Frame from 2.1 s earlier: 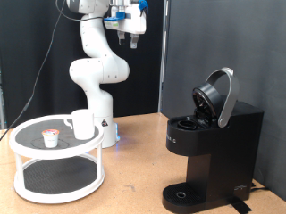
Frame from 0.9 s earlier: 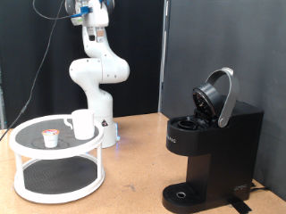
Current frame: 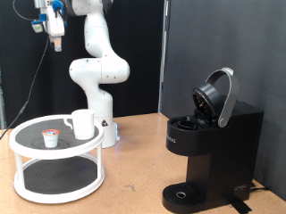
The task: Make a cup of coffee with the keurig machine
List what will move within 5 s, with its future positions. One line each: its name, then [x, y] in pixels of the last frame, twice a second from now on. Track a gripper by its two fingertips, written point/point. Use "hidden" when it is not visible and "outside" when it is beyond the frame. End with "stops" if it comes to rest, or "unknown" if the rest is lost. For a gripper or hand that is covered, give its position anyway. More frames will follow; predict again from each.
white coffee pod with orange top: [51, 138] [51, 138] [51, 138] [51, 138] [51, 138] [51, 138] [51, 138] [51, 138] [51, 137] [50, 134] [53, 127]
gripper: [54, 48]/[57, 51] [55, 57]/[57, 59] [54, 83]/[54, 88] [53, 93]/[53, 99] [51, 105]/[50, 112] [49, 118]/[49, 126] [49, 127]/[49, 135] [51, 131]/[51, 139] [52, 133]/[52, 140] [52, 135]/[52, 139] [47, 121]/[47, 126]

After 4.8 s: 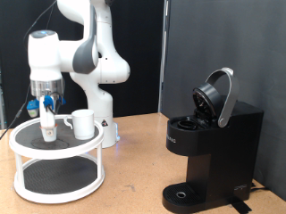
white coffee pod with orange top: [49, 132] [59, 119] [69, 106] [90, 96] [109, 90] [127, 87] [151, 82] [171, 79] [173, 87] [175, 95] [178, 104]
gripper: [50, 129]/[50, 134] [45, 114]/[45, 118] [66, 104]/[65, 107] [84, 97]/[83, 100] [112, 87]/[113, 90] [120, 83]/[121, 87] [145, 77]/[148, 80] [172, 75]/[177, 78] [179, 77]/[185, 80] [177, 90]/[182, 93] [175, 100]/[180, 104]

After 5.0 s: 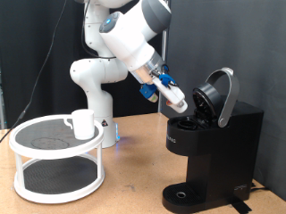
white coffee pod with orange top: [178, 104] [181, 113] [184, 116] [186, 121] [187, 120] [187, 120] [187, 124] stops
gripper: [175, 100]/[180, 104] [178, 109]/[183, 114] [181, 111]/[186, 116] [181, 111]/[191, 120] [183, 100]/[194, 108] [179, 96]/[190, 105] [178, 103]/[188, 113] [181, 104]/[192, 113] [175, 95]/[185, 102] [177, 77]/[187, 83] [177, 53]/[186, 54]

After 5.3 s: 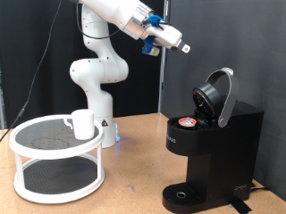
black Keurig lid with silver handle: [215, 97] [215, 97] [215, 97] [215, 97] [215, 97] [215, 97] [215, 97] [210, 98] [203, 103] [197, 112] [203, 108]
gripper: [178, 50]/[187, 51] [195, 43]/[207, 43] [214, 48]/[229, 48] [230, 55]/[248, 57] [245, 63]/[266, 67] [246, 67]/[265, 70] [234, 72]/[237, 72] [219, 71]/[219, 71] [198, 78]/[198, 78] [179, 90]/[179, 90] [158, 107]/[158, 107]

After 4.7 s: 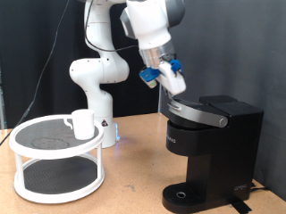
black Keurig lid with silver handle: [196, 115] [208, 103] [215, 97] [215, 97] [215, 97] [215, 97] [215, 97] [215, 97] [215, 97] [211, 98] [204, 103]
gripper: [170, 96]/[170, 96] [153, 114]/[153, 114] [153, 115]/[153, 115] [179, 94]/[179, 94] [202, 74]/[202, 74] [223, 56]/[223, 56] [239, 47]/[239, 47] [238, 56]/[238, 56] [228, 69]/[228, 69] [222, 68]/[222, 68] [200, 72]/[200, 72]

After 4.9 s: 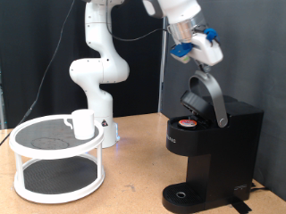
black Keurig lid with silver handle: [205, 101] [199, 110] [196, 118] stops
gripper: [206, 70]/[206, 70] [181, 86]/[181, 86] [168, 107]/[168, 107] [158, 126]/[158, 126] [152, 133]/[152, 133] [154, 125]/[154, 125] [154, 116]/[154, 116] [148, 112]/[148, 112] [138, 101]/[138, 101] [136, 92]/[136, 92] [123, 76]/[123, 76]

